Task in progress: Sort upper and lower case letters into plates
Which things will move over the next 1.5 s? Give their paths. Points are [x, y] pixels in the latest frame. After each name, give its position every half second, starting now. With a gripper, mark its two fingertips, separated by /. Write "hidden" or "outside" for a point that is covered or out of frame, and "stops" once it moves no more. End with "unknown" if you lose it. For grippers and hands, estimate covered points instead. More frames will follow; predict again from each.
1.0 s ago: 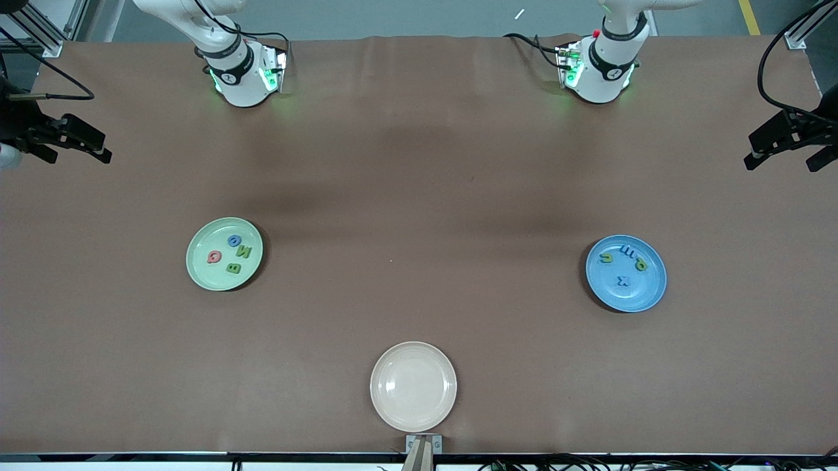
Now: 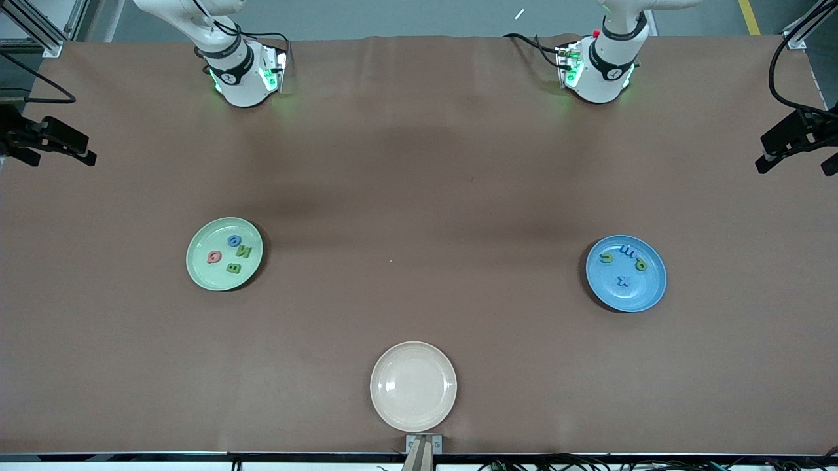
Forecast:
robot's left gripper: [759, 170]/[820, 172] [748, 183]/[806, 185] stops

